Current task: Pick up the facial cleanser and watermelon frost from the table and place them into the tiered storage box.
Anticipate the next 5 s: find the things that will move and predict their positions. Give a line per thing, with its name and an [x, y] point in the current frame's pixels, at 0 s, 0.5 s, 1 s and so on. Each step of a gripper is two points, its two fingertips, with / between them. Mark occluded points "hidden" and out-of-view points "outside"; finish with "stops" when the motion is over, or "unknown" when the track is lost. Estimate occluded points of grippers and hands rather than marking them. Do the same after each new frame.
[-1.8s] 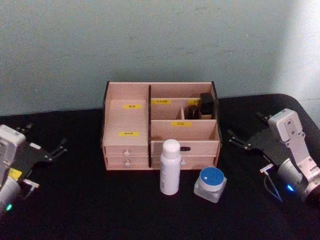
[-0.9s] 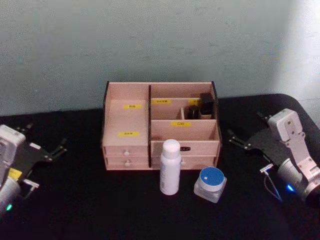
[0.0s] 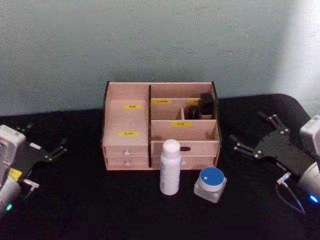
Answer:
white spray bottle: [170, 167] [170, 167] [170, 167] [170, 167] [170, 167] [170, 167] [170, 167] [170, 167] [169, 167] [169, 147] [171, 109]
robot's right gripper: [234, 136]/[260, 114] [210, 167]/[231, 138] [185, 175]/[205, 147] [173, 175]/[191, 149] [160, 174]/[178, 149] [158, 174]/[176, 151] [159, 174]/[176, 151] [162, 169]/[172, 155] [161, 169]/[172, 155] [159, 153]/[170, 138] [161, 106]/[175, 94]

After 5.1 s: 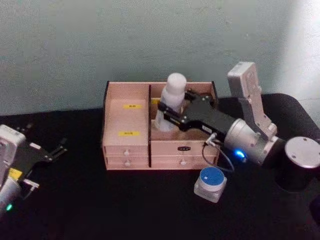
white spray bottle: [171, 103] [172, 89] [170, 92] [170, 97] [170, 101] [170, 104] stops
robot's right gripper: [162, 103]/[175, 90] [163, 89]/[177, 78] [161, 92]/[175, 81] [161, 97]/[174, 87] [161, 104]/[174, 93] [162, 105]/[175, 94] [160, 106]/[176, 93] [157, 109]/[180, 91] [161, 103]/[184, 85] [181, 117]/[203, 95] [205, 150]/[225, 125]

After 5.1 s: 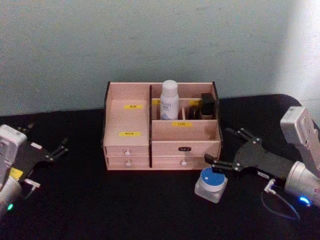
clear jar with blue lid: [210, 185] [210, 185] [210, 185] [210, 185] [211, 185] [211, 184] [211, 184] [211, 184] [210, 183] [203, 178] [183, 162]
robot's right gripper: [207, 156]/[227, 131] [209, 176]/[227, 152] [204, 184]/[222, 162] [203, 187]/[221, 166] [203, 187]/[221, 167] [203, 187]/[221, 167] [204, 186]/[221, 167] [205, 184]/[218, 169] [205, 184]/[218, 169] [199, 181]/[210, 165] [178, 164]/[190, 145]

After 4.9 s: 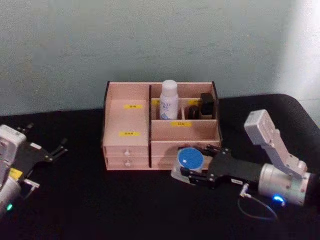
clear jar with blue lid: [188, 166] [165, 143] [143, 127] [133, 116] [132, 114] [131, 113] [130, 113] [130, 115] stops
robot's right gripper: [183, 169]/[195, 150] [159, 147]/[170, 127] [137, 131]/[150, 112] [126, 118]/[139, 101] [122, 111]/[136, 96] [123, 113]/[137, 99] [124, 113]/[137, 99] [121, 115]/[140, 96] [122, 111]/[142, 90] [138, 145]/[154, 118] [190, 144]/[208, 118]

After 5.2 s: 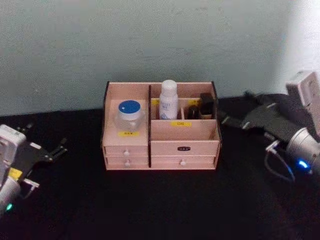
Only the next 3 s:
robot's right gripper: [221, 114]/[247, 94] [252, 112]/[283, 101] [246, 124]/[276, 112] stops

